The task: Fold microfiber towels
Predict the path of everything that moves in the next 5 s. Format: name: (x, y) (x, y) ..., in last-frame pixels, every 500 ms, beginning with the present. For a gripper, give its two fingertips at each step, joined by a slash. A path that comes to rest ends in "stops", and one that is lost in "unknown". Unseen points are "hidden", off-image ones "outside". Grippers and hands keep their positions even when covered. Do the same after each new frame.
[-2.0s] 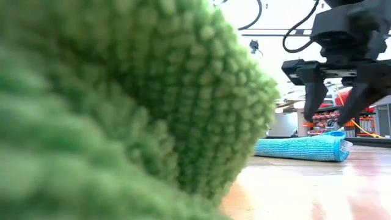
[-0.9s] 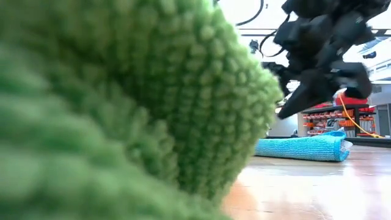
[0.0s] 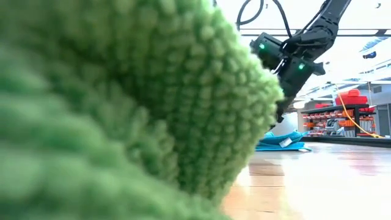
blue microfiber towel: (264, 142) (264, 142) (264, 142) (265, 142) (273, 139) (281, 135) (277, 132) (269, 126) (265, 130) (261, 141) (261, 141)
robot's left gripper: (204, 114)/(197, 112) (198, 118)/(191, 116) (204, 116)/(198, 115) (206, 114)/(201, 113) (214, 111)/(209, 110) (233, 119)/(233, 119) (241, 114)/(241, 113) (232, 142)/(232, 142) (231, 145)/(231, 145) stops
robot's right gripper: (244, 143)/(248, 141) (257, 122)/(250, 120) (267, 151)/(256, 141) (267, 151)/(262, 147) (280, 137)/(279, 137) (281, 129)/(280, 130) (267, 118)/(266, 119) (253, 109)/(253, 110) (246, 115)/(246, 116) (239, 130)/(238, 131) (237, 131)/(236, 133)

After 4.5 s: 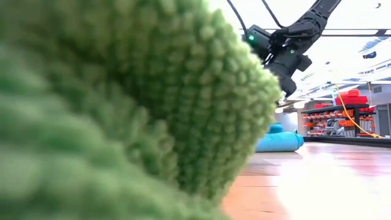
robot's left gripper: (230, 146)/(230, 146) (230, 146)/(230, 146) (229, 146)/(229, 146) (227, 147)/(227, 146) (223, 144)/(224, 143) (218, 138)/(219, 138) (217, 119)/(217, 119) (225, 129)/(225, 129) (225, 137)/(225, 137) (226, 135)/(227, 135) (227, 134)/(227, 134)
robot's right gripper: (239, 130)/(238, 131) (237, 131)/(236, 133) (240, 129)/(238, 130) (240, 117)/(234, 120) (246, 134)/(243, 134) (255, 143)/(251, 142) (250, 141)/(248, 140) (250, 140)/(249, 140) (244, 119)/(243, 122) (244, 129)/(247, 133) (248, 142)/(252, 145)

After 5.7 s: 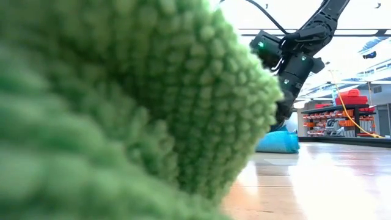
blue microfiber towel: (265, 141) (309, 113) (343, 32) hidden hidden hidden hidden hidden hidden hidden hidden
robot's left gripper: (230, 123)/(231, 123) (230, 124)/(230, 124) (230, 124)/(230, 124) (229, 123)/(230, 124) (230, 123)/(230, 123) (230, 124)/(230, 124) (229, 124)/(230, 124) (229, 124)/(230, 124) (230, 124)/(230, 124) (232, 124)/(232, 124) (238, 114)/(239, 114)
robot's right gripper: (255, 146)/(255, 146) (285, 102)/(285, 104) (344, 29)/(342, 34) outside outside outside outside outside outside outside outside/(336, 33)

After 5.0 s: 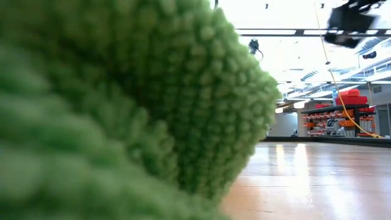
robot's left gripper: (238, 114)/(239, 114) (242, 108)/(242, 108) (242, 108)/(242, 108) (240, 112)/(240, 112) (241, 109)/(241, 109) (244, 104)/(244, 104) (244, 103)/(244, 104) (243, 105)/(243, 106) stops
robot's right gripper: outside/(336, 33) (284, 49)/(281, 62) (290, 65)/(287, 79) (377, 21)/(374, 48) outside outside outside outside outside outside outside

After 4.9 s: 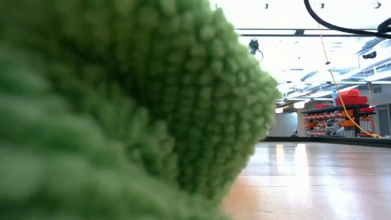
pink microfiber towel: hidden hidden hidden hidden hidden (372, 32) (368, 48) (382, 90) hidden hidden hidden

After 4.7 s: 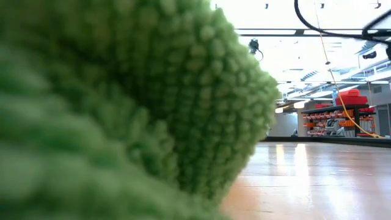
robot's left gripper: (241, 111)/(240, 111) (240, 113)/(240, 113) (239, 114)/(239, 114) (239, 114)/(239, 114) (240, 112)/(240, 113) (240, 103)/(240, 104) (210, 100)/(210, 100) (191, 89)/(189, 89) (169, 89)/(167, 89) (143, 87)/(131, 79) (120, 89)/(101, 77)
robot's right gripper: outside outside outside outside outside (319, 29)/(319, 38) (279, 33)/(282, 37) (272, 69)/(275, 72) (266, 60)/(265, 66) (261, 55)/(257, 59) (250, 61)/(246, 65)

